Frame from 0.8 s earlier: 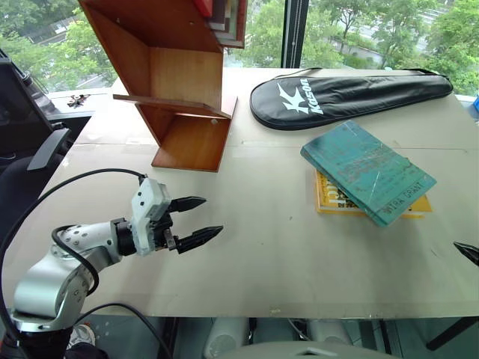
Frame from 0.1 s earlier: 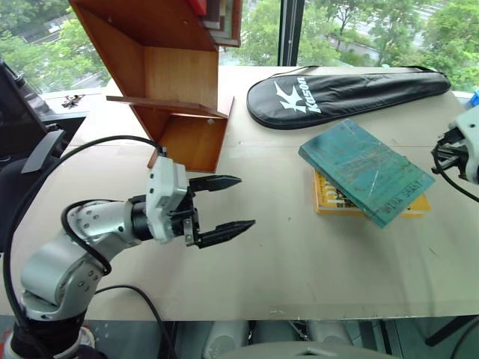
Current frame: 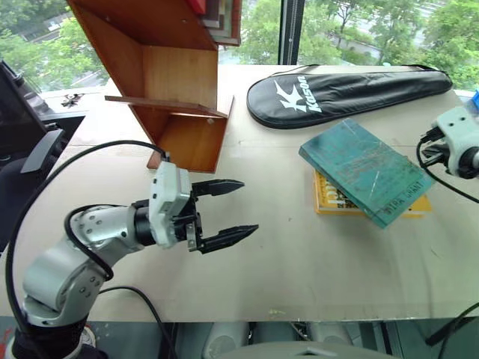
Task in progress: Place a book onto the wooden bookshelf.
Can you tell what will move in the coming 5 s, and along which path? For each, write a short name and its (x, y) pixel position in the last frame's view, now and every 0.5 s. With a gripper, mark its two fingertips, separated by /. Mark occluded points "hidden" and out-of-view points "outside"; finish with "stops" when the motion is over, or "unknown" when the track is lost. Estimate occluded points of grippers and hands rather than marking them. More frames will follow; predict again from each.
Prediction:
teal Mira Grant book: (365, 170) (347, 171) (335, 172) (335, 172) (335, 172) (330, 159) (302, 94) (274, 28) (208, 66) (178, 93) (178, 93)
left gripper: (245, 184)/(259, 226) (242, 189)/(258, 229) (233, 188)/(252, 218) (258, 187)/(277, 191) (295, 186)/(310, 172) (307, 162)/(314, 156) (278, 96)/(283, 95) (249, 30)/(253, 35) (215, 68)/(218, 77) (209, 103)/(211, 126) (223, 135)/(224, 174)
right gripper: (421, 151)/(422, 165) (387, 156)/(389, 165) (386, 162)/(382, 173) (420, 179)/(401, 207) (438, 192)/(407, 233) (437, 192)/(402, 229) (425, 175)/(394, 209) (412, 158)/(387, 190) (410, 145)/(386, 181) (404, 136)/(384, 176) (397, 131)/(382, 174)

